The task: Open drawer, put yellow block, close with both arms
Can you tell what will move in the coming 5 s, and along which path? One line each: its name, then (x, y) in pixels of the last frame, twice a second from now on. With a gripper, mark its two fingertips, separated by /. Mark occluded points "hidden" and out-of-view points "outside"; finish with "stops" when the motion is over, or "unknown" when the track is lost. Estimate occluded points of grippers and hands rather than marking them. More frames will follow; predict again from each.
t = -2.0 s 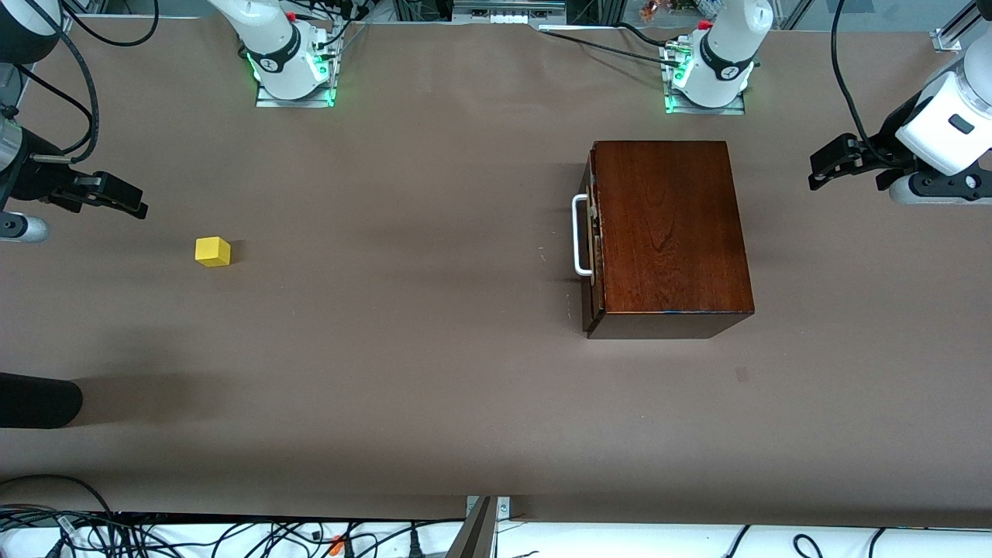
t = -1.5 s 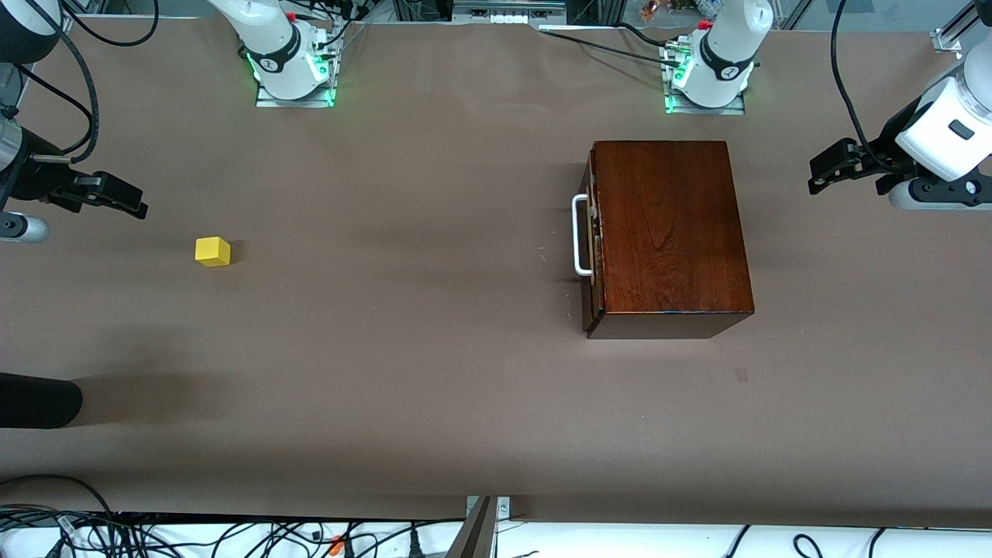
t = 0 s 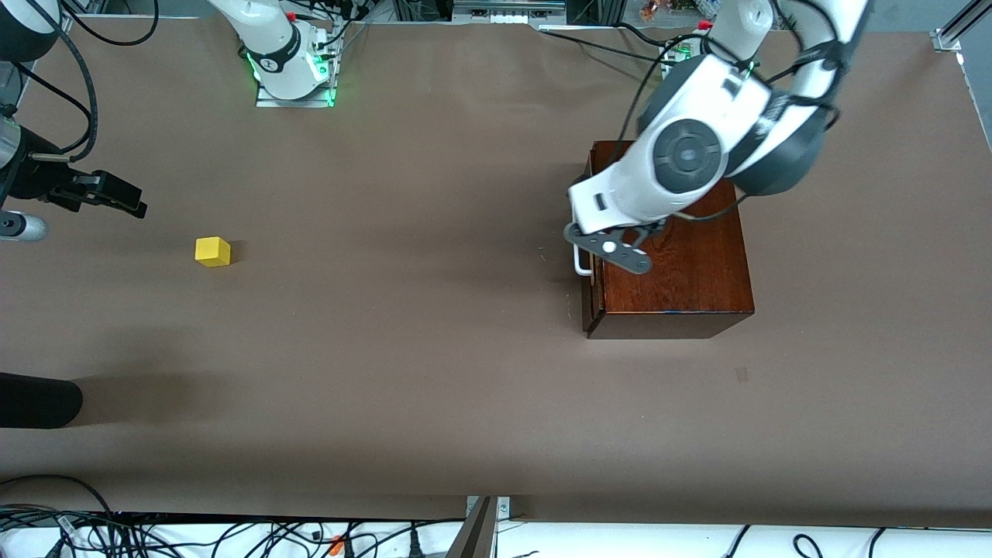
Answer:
wooden drawer with white handle: (653, 236) (653, 236) (653, 236) (653, 236) (653, 236) (649, 236) (641, 236) (633, 236) stops
robot's left gripper: (581, 203)/(627, 225) (543, 227)/(589, 241) (536, 230)/(580, 239) (540, 232)/(584, 237) (543, 233)/(585, 236) (538, 238)/(580, 241) (526, 240)/(568, 241) (512, 238)/(554, 240) stops
robot's right gripper: (82, 206)/(141, 212) (82, 206)/(141, 212) (82, 206)/(141, 212) (82, 206)/(141, 212) (82, 206)/(141, 212) (82, 206)/(141, 212) (82, 206)/(141, 212) (82, 206)/(141, 212) (82, 206)/(141, 212) (82, 206)/(141, 212) (47, 202)/(107, 208)

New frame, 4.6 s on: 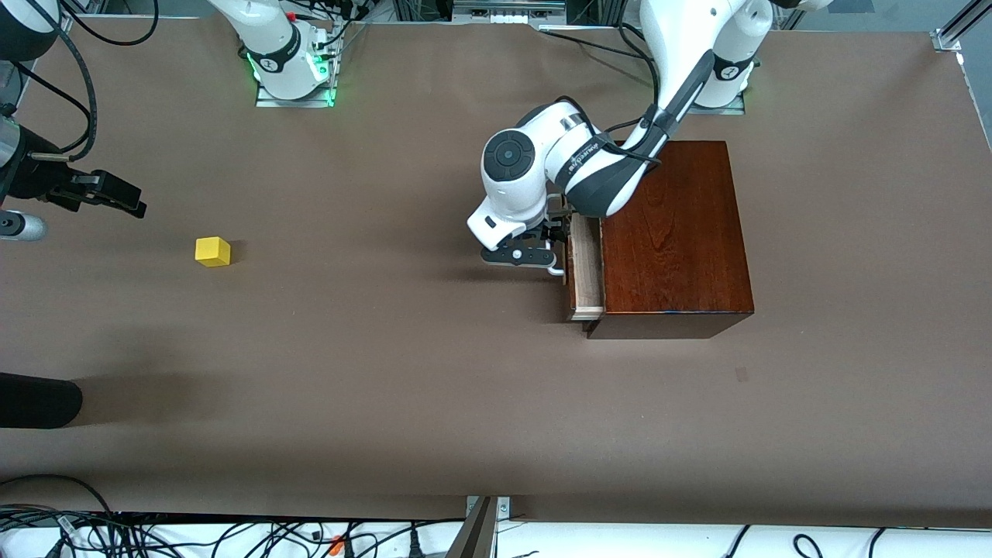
yellow block: (212, 251) (212, 251) (212, 251) (212, 251) (212, 251) (212, 251) (209, 252) (198, 248) (155, 200) (213, 177) (381, 171)
robot's left gripper: (506, 239)/(549, 241) (504, 238)/(547, 241) (504, 238)/(547, 240) (505, 237)/(548, 239) (487, 227)/(531, 231) (497, 224)/(544, 226) (591, 242)/(647, 233) (684, 224)/(747, 223) (813, 211)/(878, 214) (821, 193)/(886, 196) (824, 193)/(889, 196)
robot's right gripper: (82, 206)/(141, 212) (43, 200)/(103, 206) (68, 211)/(121, 214) (139, 227)/(184, 229) (173, 247)/(214, 249) (191, 254)/(230, 255) (203, 256)/(227, 257) (186, 257)/(210, 257) (118, 199)/(149, 198) (195, 181)/(227, 186) (378, 163)/(402, 181)

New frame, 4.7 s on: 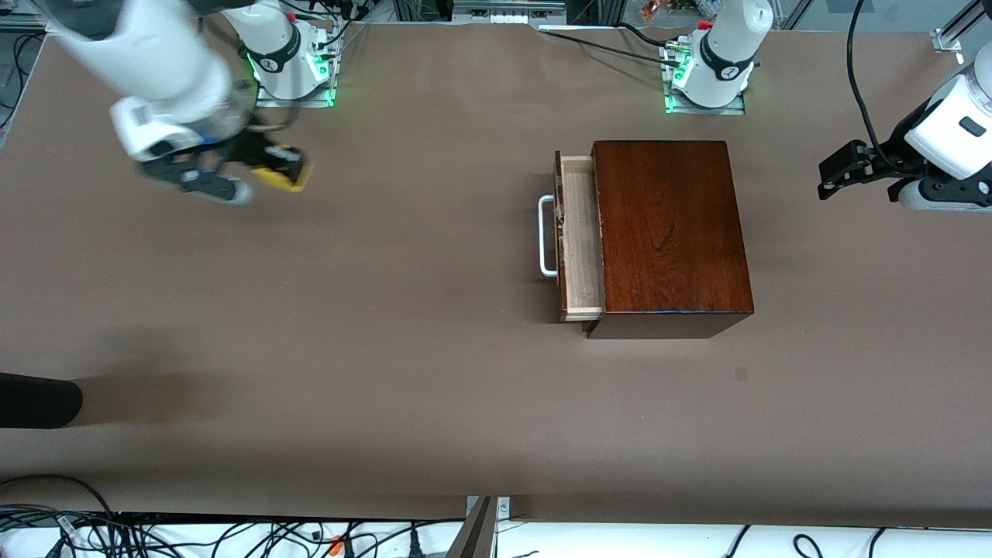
yellow block: (282, 171) (429, 171) (533, 173) (567, 182) (578, 192) (581, 203) (582, 211) stops
robot's left gripper: (822, 193)/(887, 196) (824, 193)/(889, 196) (828, 192)/(894, 198) (835, 192)/(900, 198) (833, 192)/(898, 198) (832, 191)/(898, 198) (831, 191)/(897, 198) (831, 191)/(897, 198) (831, 191)/(897, 198) (830, 191)/(896, 198) (733, 175)/(789, 193)
robot's right gripper: (260, 172)/(291, 182) (427, 165)/(449, 186) (528, 162)/(540, 187) (556, 176)/(560, 201) (572, 182)/(575, 206) (571, 194)/(574, 219) (576, 202)/(579, 226) (575, 202)/(579, 233) (572, 195)/(572, 239) (493, 191)/(505, 241) (331, 198)/(371, 239)

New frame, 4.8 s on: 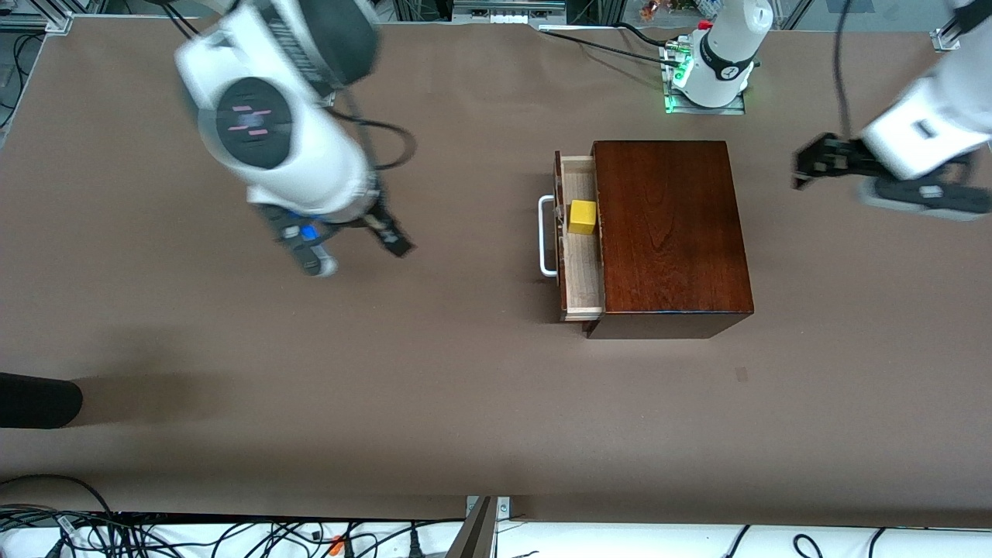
wooden drawer with white handle: (618, 236) (618, 236) (618, 236) (618, 236) (618, 236) (618, 236) (618, 236) (628, 236) (640, 236) (649, 236) (651, 236)
robot's left gripper: (798, 184)/(862, 194) (626, 164)/(671, 195) (535, 163)/(571, 200) (532, 171)/(564, 210) (533, 179)/(563, 219) (534, 218)/(547, 263) (530, 230)/(529, 273) (552, 233)/(550, 276) (575, 235)/(574, 278) (578, 236)/(578, 279) (582, 237)/(582, 280)
robot's right gripper: (368, 197)/(402, 242) (331, 198)/(371, 239) (313, 199)/(357, 236) (307, 201)/(353, 237) (305, 205)/(351, 239) (305, 205)/(351, 239) (299, 213)/(347, 244) (296, 215)/(345, 245) (296, 215)/(345, 245) (282, 226)/(336, 249) (279, 228)/(334, 249)

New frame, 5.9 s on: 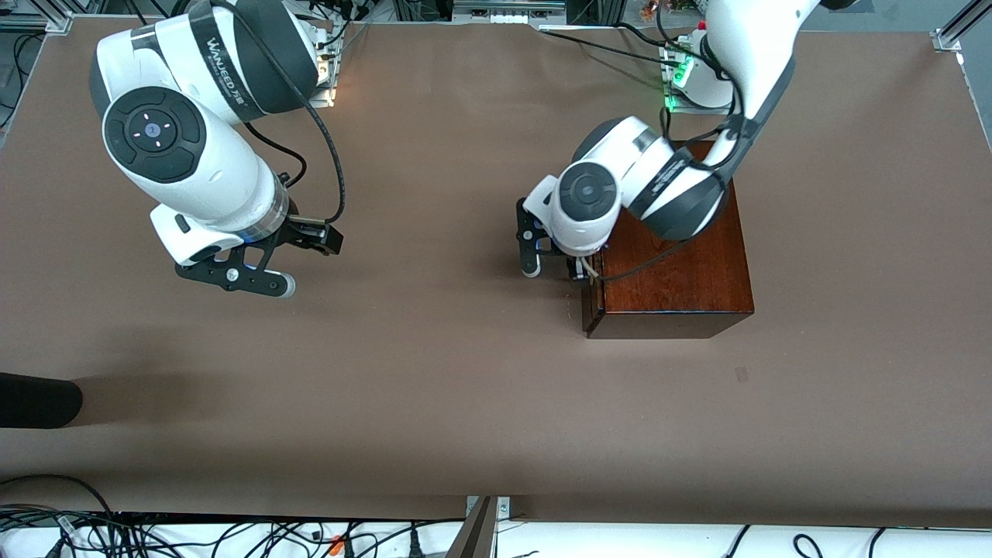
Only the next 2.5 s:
robot's left gripper: (572, 230)/(576, 275) (601, 196)/(627, 240) (698, 206)/(745, 238) (817, 208)/(884, 221) (818, 188)/(884, 193) (820, 193)/(885, 197)
robot's right gripper: (265, 236)/(323, 249) (267, 237)/(325, 251) (108, 204)/(166, 213) (137, 207)/(195, 213) (136, 207)/(194, 213) (77, 194)/(136, 200)

